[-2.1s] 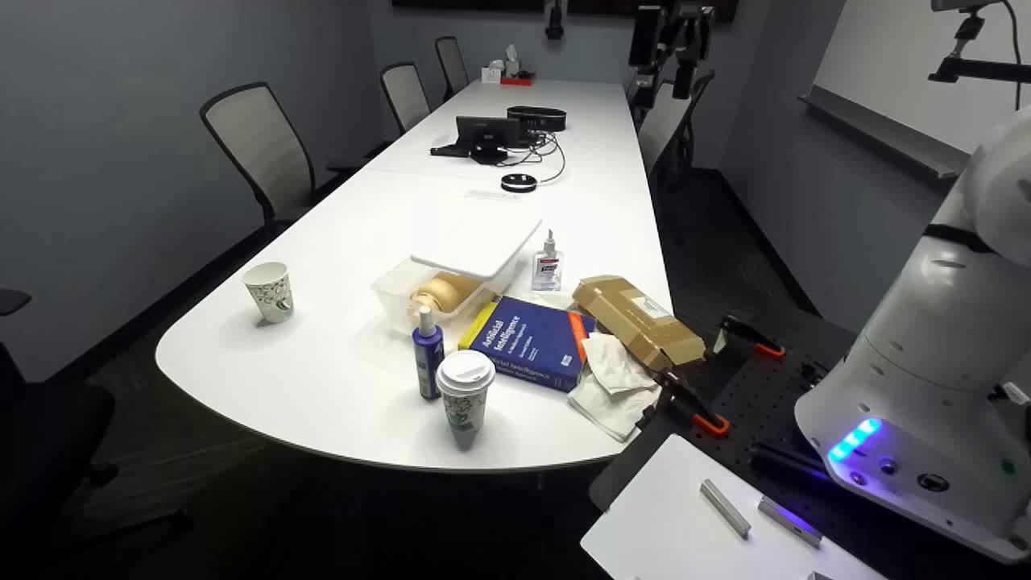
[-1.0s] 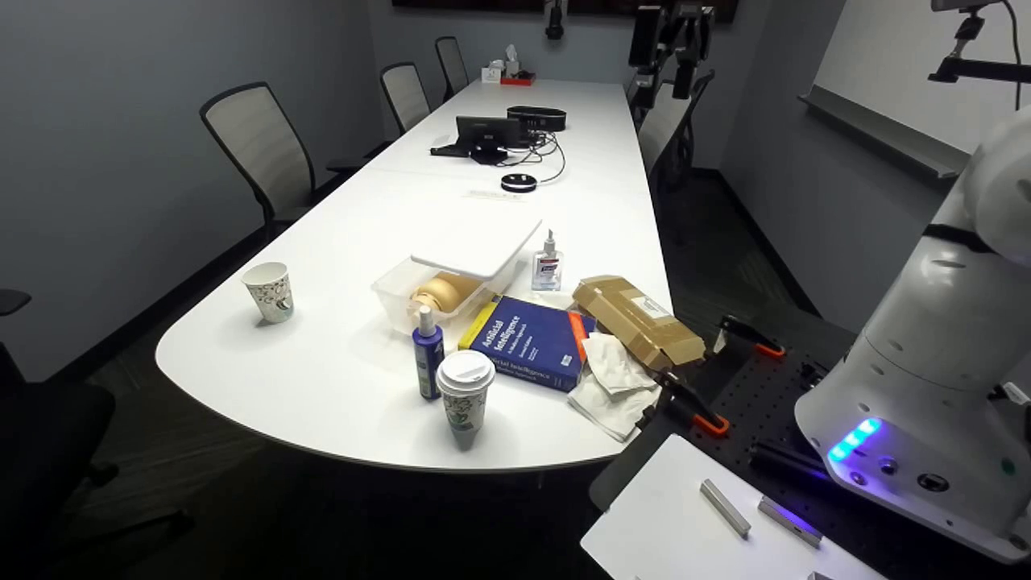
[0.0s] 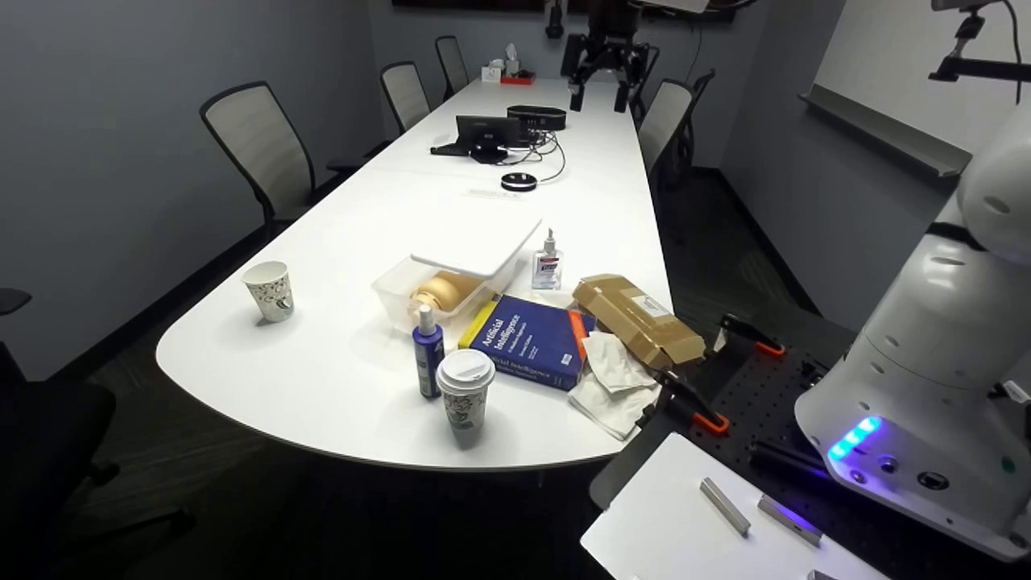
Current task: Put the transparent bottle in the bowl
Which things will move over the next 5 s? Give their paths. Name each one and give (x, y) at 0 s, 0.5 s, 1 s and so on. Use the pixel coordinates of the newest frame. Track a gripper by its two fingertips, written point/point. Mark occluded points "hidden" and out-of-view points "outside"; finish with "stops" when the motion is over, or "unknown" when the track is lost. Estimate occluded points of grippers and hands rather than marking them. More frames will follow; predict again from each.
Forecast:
gripper: (616, 113)/(576, 112) (582, 155)/(545, 156) (571, 194)/(534, 194) (576, 218)/(539, 217) (573, 230)/(536, 230) (563, 234)/(536, 234) (554, 234)/(548, 234) (552, 233)/(551, 233) (560, 226)/(537, 225) (570, 227)/(534, 227) (570, 233)/(538, 233)

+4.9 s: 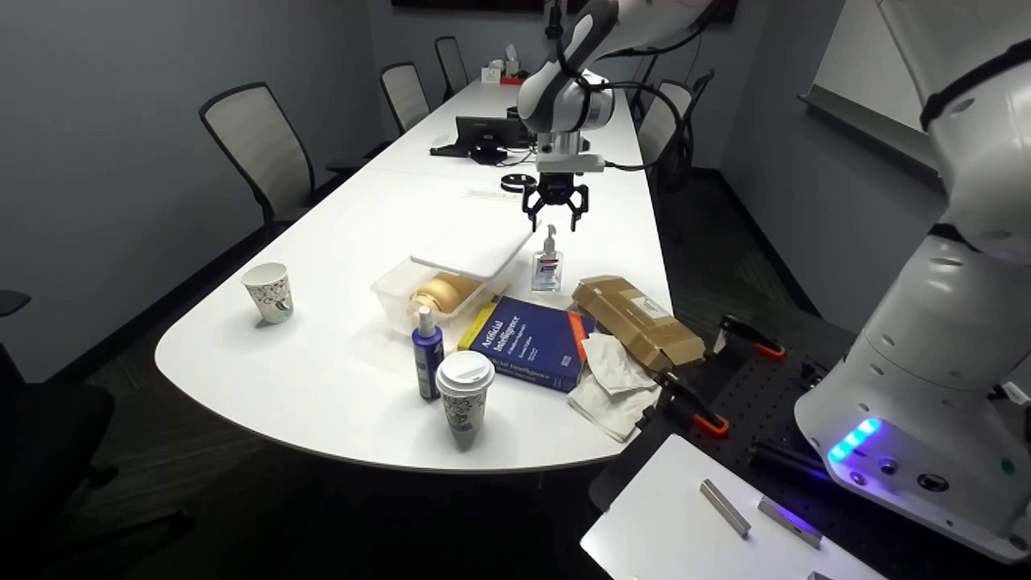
transparent hand sanitizer bottle: (548, 264) (548, 264) (545, 264) (538, 232) (532, 206) (507, 224) (482, 248) (468, 261) (459, 269) (456, 280) (460, 292)
gripper: (572, 230)/(536, 231) (562, 237)/(545, 237) (555, 237)/(547, 237) (542, 205)/(533, 205) (540, 161)/(530, 162) (512, 183)/(502, 185) (488, 205)/(480, 208) (474, 219)/(467, 222) (464, 227)/(457, 230) (469, 239)/(462, 242) (477, 259)/(470, 263)

